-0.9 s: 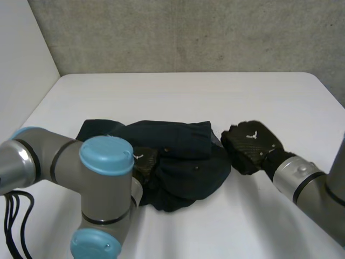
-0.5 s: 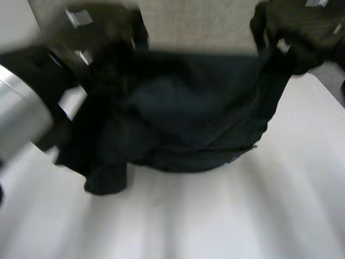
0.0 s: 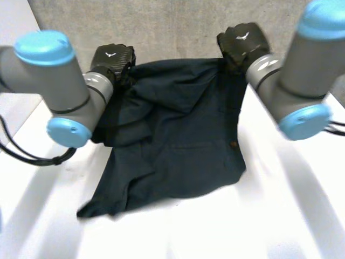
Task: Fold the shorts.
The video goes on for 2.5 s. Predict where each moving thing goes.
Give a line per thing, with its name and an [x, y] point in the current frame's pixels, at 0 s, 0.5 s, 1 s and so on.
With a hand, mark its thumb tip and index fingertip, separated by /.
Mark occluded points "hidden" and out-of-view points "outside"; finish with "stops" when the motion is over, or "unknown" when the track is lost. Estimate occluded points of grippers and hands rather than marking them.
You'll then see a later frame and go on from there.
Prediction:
dark navy shorts: [169, 134] [162, 140] [155, 146] [152, 149] [154, 148] [155, 146]
left robot hand: [130, 83]/[133, 69] [111, 112]/[112, 98] [92, 141]/[92, 126] [83, 164]/[83, 148] [90, 180]/[94, 160] [98, 195]/[105, 171]
right robot hand: [229, 69]/[223, 56] [224, 116]/[219, 94] [220, 163]/[214, 133] [217, 189]/[211, 156] [216, 184]/[208, 156] [215, 179]/[206, 156]

